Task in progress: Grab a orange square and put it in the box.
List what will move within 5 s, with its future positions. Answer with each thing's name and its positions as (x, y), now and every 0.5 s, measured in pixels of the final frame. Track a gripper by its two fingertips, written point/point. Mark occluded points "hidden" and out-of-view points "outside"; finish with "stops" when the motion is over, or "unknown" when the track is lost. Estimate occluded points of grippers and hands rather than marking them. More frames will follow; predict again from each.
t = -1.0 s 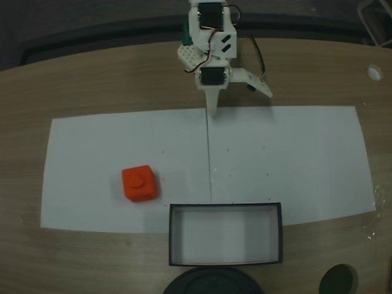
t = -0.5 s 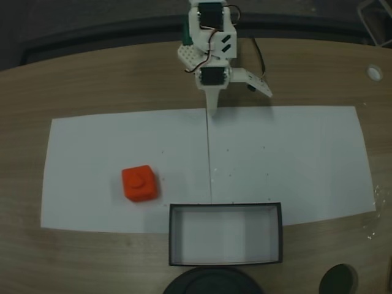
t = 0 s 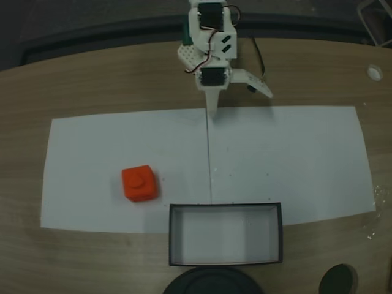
orange cube: (140, 183) (140, 183) (140, 183) (141, 184) (167, 190) (205, 202) (252, 219) (233, 225) stops
gripper: (213, 125)/(213, 124) (172, 115)/(181, 113) (151, 163)/(164, 140) (141, 187)/(152, 162) (152, 197)/(156, 183) (271, 159)/(264, 151) (260, 227)/(256, 212) (238, 228)/(237, 198) (266, 148)/(266, 146) (234, 28)/(234, 28) (207, 42)/(207, 42)

